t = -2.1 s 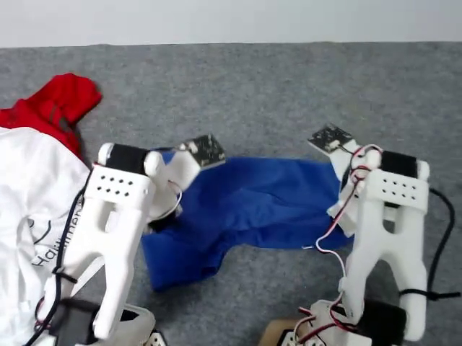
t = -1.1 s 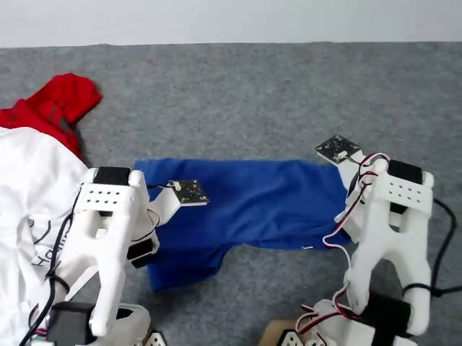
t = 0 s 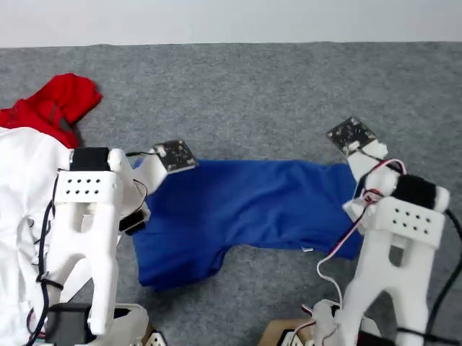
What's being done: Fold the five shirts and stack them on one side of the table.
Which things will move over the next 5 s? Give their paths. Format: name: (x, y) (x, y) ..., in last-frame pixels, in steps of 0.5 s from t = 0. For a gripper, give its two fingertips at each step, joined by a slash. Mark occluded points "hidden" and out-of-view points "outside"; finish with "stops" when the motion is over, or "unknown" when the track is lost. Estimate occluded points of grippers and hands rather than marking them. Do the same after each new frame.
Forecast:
blue shirt: (235, 212) (235, 211) (235, 205) (235, 205) (235, 205) (235, 205) (236, 205) (239, 205) (242, 204) stops
left gripper: (137, 232)/(126, 215) (142, 208)/(130, 198) (143, 202)/(130, 193) (142, 200)/(129, 192) (142, 200)/(128, 192) (142, 201)/(128, 193) (142, 203)/(129, 195) (143, 205)/(130, 197) (144, 208)/(131, 199) (154, 231)/(144, 215) (170, 271)/(165, 244)
right gripper: (359, 228)/(365, 213) (343, 196)/(352, 188) (336, 169)/(345, 163) (342, 172)/(349, 163) (348, 197)/(353, 183) (350, 217)/(355, 203) (351, 219)/(357, 207) (359, 217)/(365, 205) (368, 215)/(374, 204) (378, 223)/(384, 209) (380, 251)/(388, 233)

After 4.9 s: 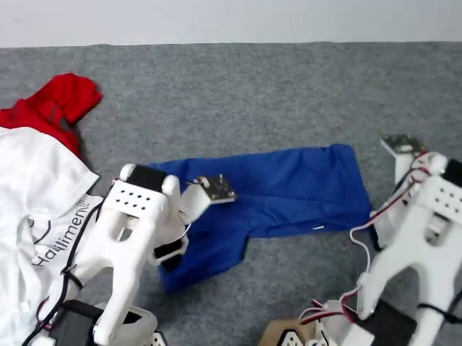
blue shirt: (243, 204) (243, 204) (243, 203) (247, 201) (251, 198) (255, 195) stops
left gripper: (170, 267)/(165, 241) (170, 285)/(166, 256) (178, 298)/(175, 278) (182, 271)/(179, 256) (186, 245)/(184, 235) (183, 215)/(182, 208) (182, 198)/(179, 189) (181, 181)/(172, 170) (176, 179)/(166, 164) (205, 215)/(202, 202) (227, 184)/(223, 175)
right gripper: (380, 249)/(388, 231) (380, 262)/(388, 244) (380, 262)/(388, 244) (380, 262)/(388, 244) (380, 262)/(388, 244) (380, 262)/(388, 244) (380, 262)/(388, 244) (376, 268)/(384, 249) (373, 271)/(381, 252) stops

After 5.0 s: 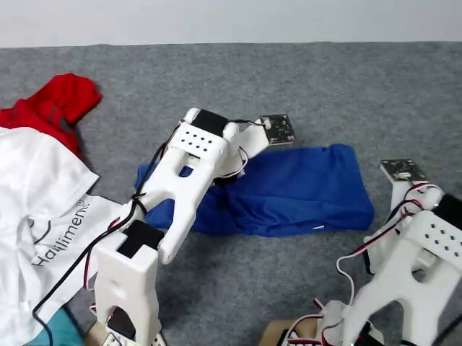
left gripper: (227, 184)/(223, 175) (216, 209)/(213, 198) (228, 210)/(226, 200) (238, 206)/(235, 197) (242, 216)/(240, 206) (212, 195)/(208, 182) (173, 221)/(169, 195) (173, 243)/(168, 213) (173, 223)/(168, 206) (180, 222)/(176, 210) (180, 228)/(178, 218)

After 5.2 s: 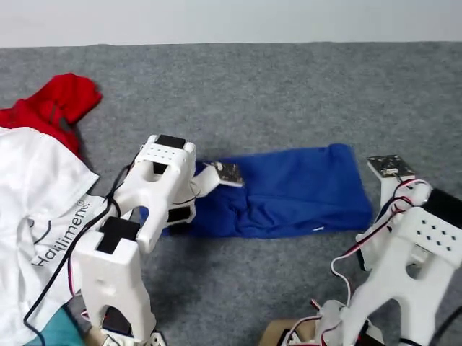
blue shirt: (255, 195) (250, 200) (250, 201) (250, 201) (250, 201) (250, 201) (250, 201) (250, 201) (249, 201) (245, 204) (241, 207)
left gripper: (178, 232)/(176, 222) (173, 239)/(172, 227) (172, 233)/(170, 217) (162, 226)/(155, 209) (147, 218)/(135, 207) (134, 220)/(122, 210) (122, 221)/(110, 213) (117, 222)/(105, 215) stops
right gripper: (367, 269)/(375, 250) (367, 269)/(375, 250) (367, 268)/(375, 250) (354, 250)/(359, 231) (330, 224)/(331, 207) (299, 222)/(297, 206) (268, 220)/(263, 205) (250, 224)/(245, 211) (242, 225)/(239, 216) (238, 230)/(235, 222) (249, 225)/(247, 218)

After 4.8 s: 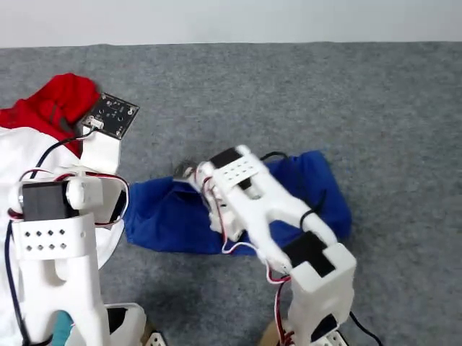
right gripper: (235, 236)/(232, 229) (270, 209)/(269, 202) (306, 181)/(305, 174) (315, 170)/(315, 161) (301, 177)/(300, 164) (284, 225)/(279, 209) (280, 238)/(275, 223) (286, 236)/(283, 222) (309, 213)/(309, 197) (319, 202)/(324, 187) (322, 201)/(327, 189)

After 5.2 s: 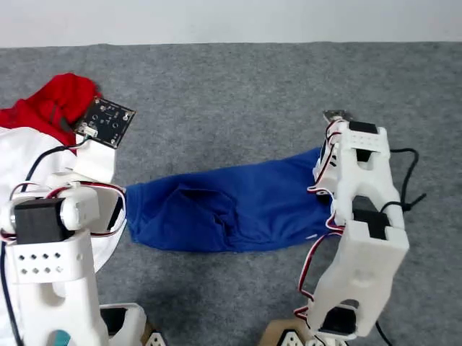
blue shirt: (248, 205) (270, 204) (292, 204) (278, 205) (257, 204) (248, 204) (244, 203) stops
right gripper: (324, 200)/(328, 192) (349, 203)/(353, 195) (375, 205)/(378, 198) (334, 187)/(336, 180) (273, 191)/(273, 184) (227, 200)/(226, 193) (214, 202)/(212, 195) (205, 209)/(199, 196) (202, 197)/(196, 183) (232, 186)/(228, 172) (228, 205)/(223, 190)

